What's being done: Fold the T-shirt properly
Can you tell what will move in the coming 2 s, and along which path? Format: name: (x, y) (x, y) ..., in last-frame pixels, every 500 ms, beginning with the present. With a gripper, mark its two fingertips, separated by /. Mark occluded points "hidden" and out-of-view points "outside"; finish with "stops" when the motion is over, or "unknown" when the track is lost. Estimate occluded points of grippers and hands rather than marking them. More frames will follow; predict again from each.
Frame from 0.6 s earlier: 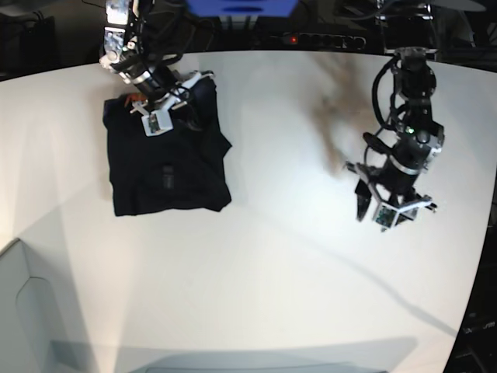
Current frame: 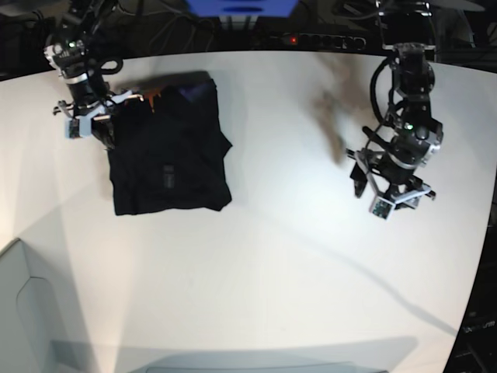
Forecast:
robot's left gripper: (388, 209)/(362, 197) (385, 200)/(360, 188) (428, 160)/(427, 160) (418, 39)/(418, 39) (364, 3)/(364, 3)
robot's right gripper: (117, 145)/(116, 146) (119, 139)/(118, 139) (91, 102)/(90, 102) (95, 17)/(94, 17) outside

